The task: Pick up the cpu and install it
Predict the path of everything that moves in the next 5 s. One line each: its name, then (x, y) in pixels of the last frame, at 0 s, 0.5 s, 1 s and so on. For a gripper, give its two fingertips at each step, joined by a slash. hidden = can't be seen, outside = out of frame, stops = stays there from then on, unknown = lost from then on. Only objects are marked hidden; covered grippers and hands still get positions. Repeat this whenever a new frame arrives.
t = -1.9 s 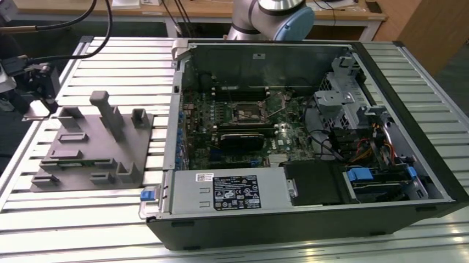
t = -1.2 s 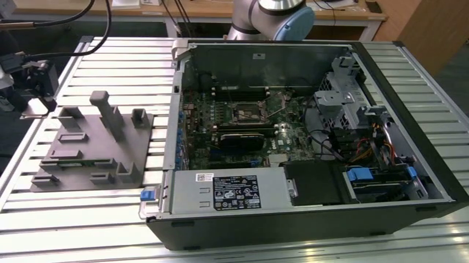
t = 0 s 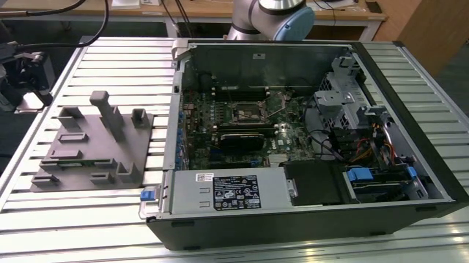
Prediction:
silver square CPU: (30, 102) (28, 101) (27, 99) (25, 96) (23, 94) (20, 92) (18, 89) (16, 86) (14, 83) (11, 81) (9, 78)
gripper: (51, 106)/(25, 107) (49, 104)/(24, 104) (48, 102)/(22, 102) (46, 100)/(20, 100) (44, 98)/(18, 98) (43, 96)/(16, 96) (41, 93)/(14, 93) (39, 90)/(11, 90) (37, 88)/(9, 88) (35, 85)/(7, 85) (33, 82)/(5, 82)

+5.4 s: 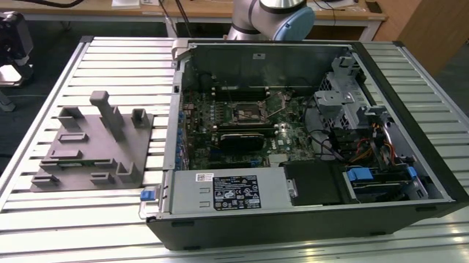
silver square CPU: (7, 75) (5, 72) (3, 69) (2, 65) (1, 62) (0, 59) (0, 55) hidden hidden hidden hidden
gripper: (31, 80)/(3, 80) (29, 77)/(0, 77) (27, 74)/outside (24, 71)/outside (22, 67)/outside (19, 63)/outside (16, 59)/outside (12, 54)/outside (9, 50)/outside (6, 46)/outside (3, 42)/outside

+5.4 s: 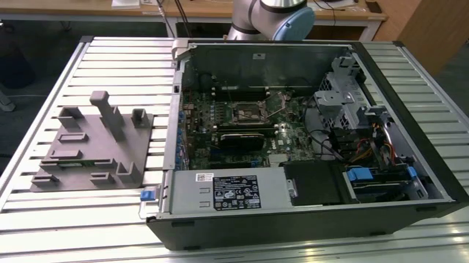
silver square CPU: hidden hidden hidden (0, 32) (0, 32) (3, 32) (7, 32) (11, 33) (15, 33) (20, 33) (24, 33)
gripper: (2, 40)/outside (6, 40)/outside (12, 40)/outside (17, 40)/outside (21, 40)/outside (25, 40)/outside (30, 40)/outside (35, 40)/(3, 40) (41, 40)/(9, 40) (46, 40)/(14, 40) (51, 40)/(19, 40)

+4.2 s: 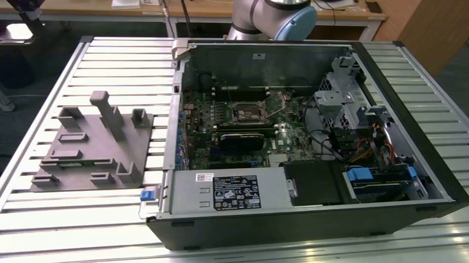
silver square CPU: (17, 33) (22, 33) (26, 33) (32, 33) (37, 33) (42, 33) (47, 33) (51, 33) (54, 33) (57, 33) (61, 33)
gripper: (43, 40)/(11, 40) (48, 40)/(16, 40) (53, 40)/(21, 40) (59, 40)/(27, 40) (63, 40)/(31, 40) (68, 40)/(36, 40) (73, 40)/(41, 40) (76, 40)/(45, 40) (79, 40)/(47, 40) (81, 40)/(50, 40) (85, 40)/(54, 40)

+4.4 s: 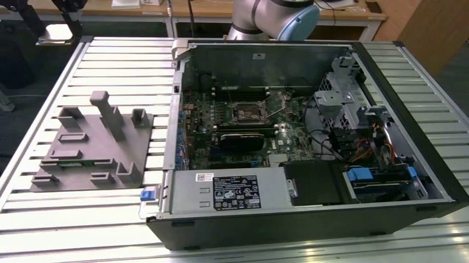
silver square CPU: (56, 33) (60, 33) (64, 33) (68, 33) (73, 34) (79, 34) (87, 34) (95, 34) (102, 34) (110, 34) (117, 34)
gripper: (81, 40)/(49, 40) (85, 40)/(53, 40) (88, 40)/(57, 40) (93, 40)/(61, 40) (97, 40)/(66, 40) (102, 40)/(71, 40) (109, 40)/(78, 40) (117, 40)/(86, 40) (124, 40)/(94, 40) (131, 41)/(100, 40) (138, 41)/(108, 40)

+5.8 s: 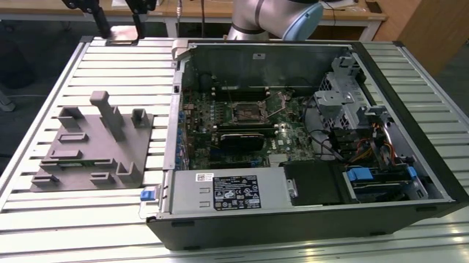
silver square CPU: (122, 34) (125, 34) (127, 34) (129, 34) (132, 34) (135, 34) (137, 35) (140, 35) (142, 35) (145, 35) (149, 35)
gripper: (143, 41)/(113, 41) (145, 41)/(115, 41) (147, 41)/(117, 41) (149, 41)/(119, 41) (152, 41)/(122, 41) (154, 41)/(124, 41) (157, 41)/(127, 41) (159, 41)/(129, 41) (161, 42)/(132, 41) (164, 42)/(134, 41) (167, 42)/(138, 41)

